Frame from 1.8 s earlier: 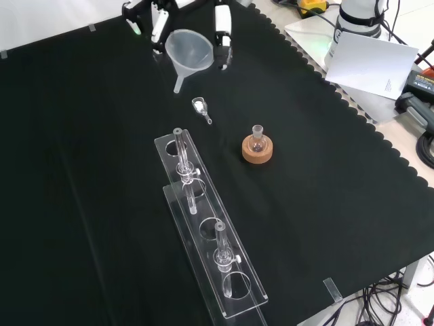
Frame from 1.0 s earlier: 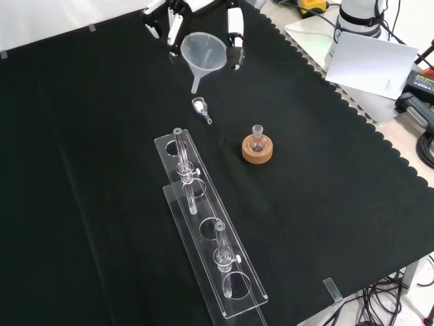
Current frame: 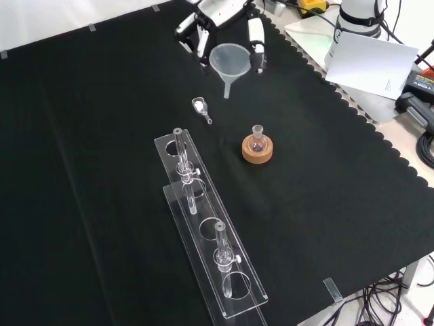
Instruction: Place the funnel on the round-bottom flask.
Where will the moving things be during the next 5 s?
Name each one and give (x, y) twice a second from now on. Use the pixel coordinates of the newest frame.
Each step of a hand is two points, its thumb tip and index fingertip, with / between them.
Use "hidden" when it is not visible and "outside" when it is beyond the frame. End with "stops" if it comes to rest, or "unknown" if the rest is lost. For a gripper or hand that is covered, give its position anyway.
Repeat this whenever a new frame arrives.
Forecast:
translucent plastic funnel: (230, 65) (244, 79) (249, 85) (254, 90) (258, 95) (259, 97) (258, 100) (256, 103) (255, 105) (257, 109) (259, 113)
white and black robot hand: (259, 71)/(205, 73) (273, 84)/(222, 88) (277, 89)/(227, 93) (281, 94)/(233, 98) (285, 99)/(238, 103) (285, 101)/(239, 105) (283, 104)/(237, 109) (281, 106)/(235, 111) (280, 109)/(234, 113) (282, 113)/(236, 117) (284, 117)/(238, 121)

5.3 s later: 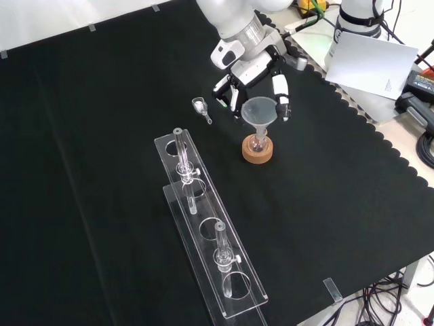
white and black robot hand: (285, 119)/(239, 123) (284, 118)/(239, 122) (284, 118)/(240, 123) (286, 119)/(242, 123) (288, 121)/(243, 126) (290, 124)/(245, 128) (290, 126)/(244, 131) (288, 126)/(242, 132) (285, 125)/(235, 132) (282, 122)/(222, 130) (284, 115)/(215, 123)

